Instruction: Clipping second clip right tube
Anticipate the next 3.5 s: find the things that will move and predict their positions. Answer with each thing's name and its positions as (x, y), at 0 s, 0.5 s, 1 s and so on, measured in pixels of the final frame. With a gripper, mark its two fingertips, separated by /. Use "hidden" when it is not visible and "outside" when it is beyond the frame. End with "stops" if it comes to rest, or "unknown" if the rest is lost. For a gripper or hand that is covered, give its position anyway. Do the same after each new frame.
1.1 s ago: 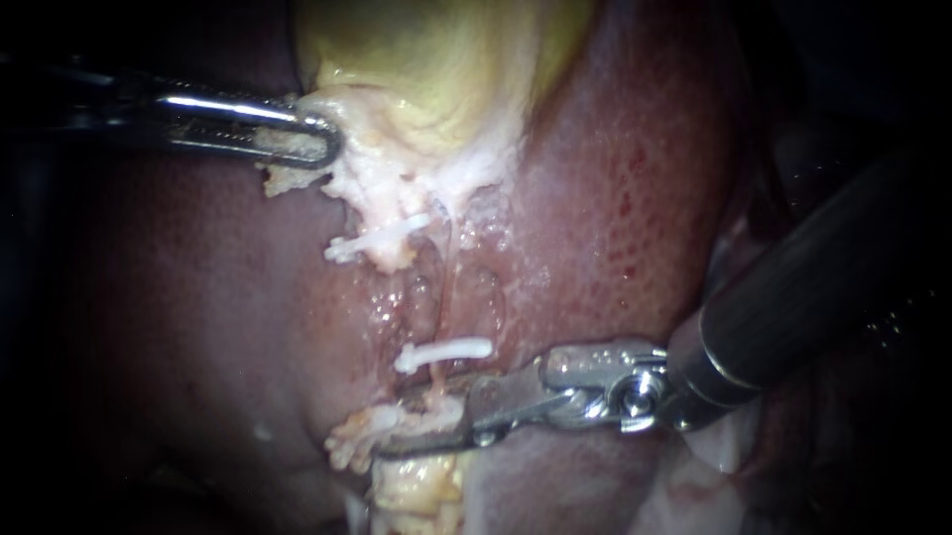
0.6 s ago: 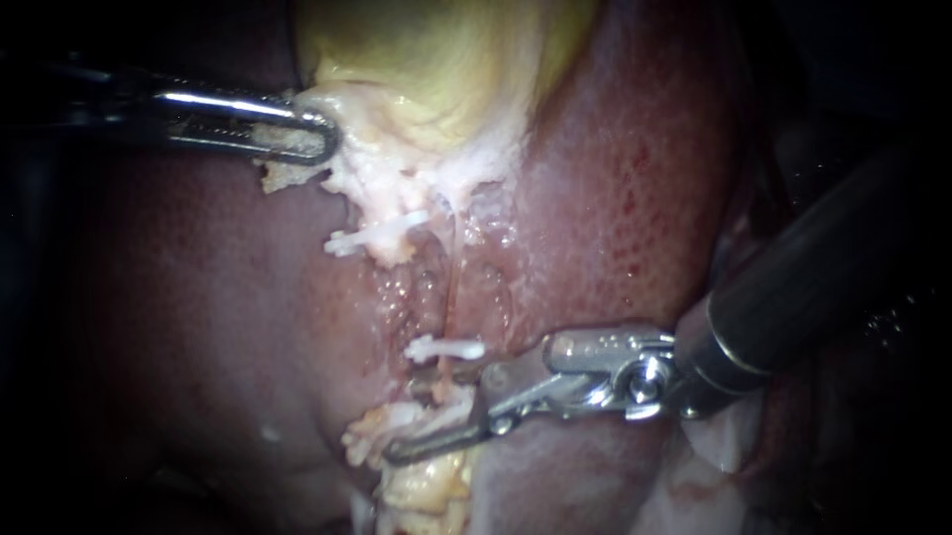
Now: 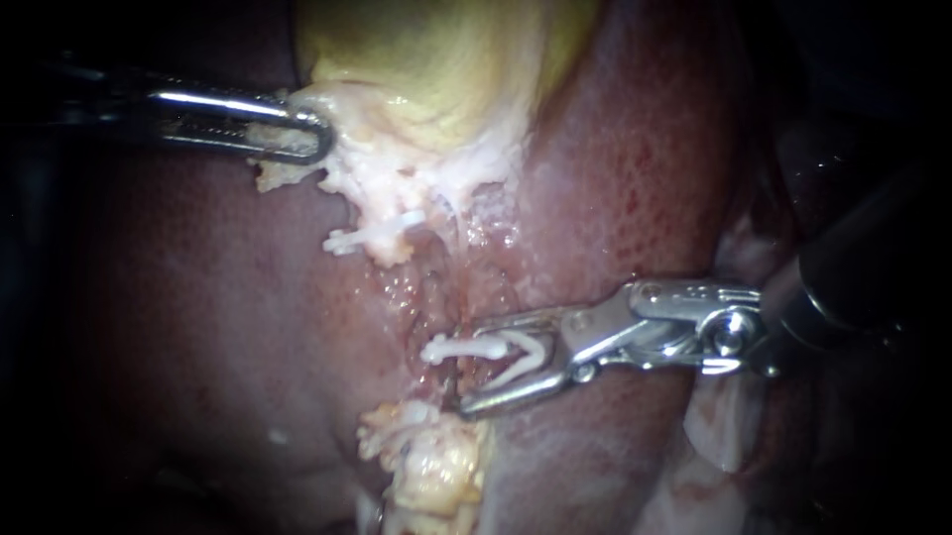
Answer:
white surgical clip: (507, 358) (515, 340) (481, 329) (458, 341) (456, 359) (451, 366) stops
right gripper: (460, 409)/(466, 325) (469, 384)/(468, 311) (431, 375)/(438, 303) (407, 387)/(413, 318) (404, 403)/(404, 335) (397, 401)/(394, 348) (387, 385)/(385, 364) (387, 383)/(387, 364)

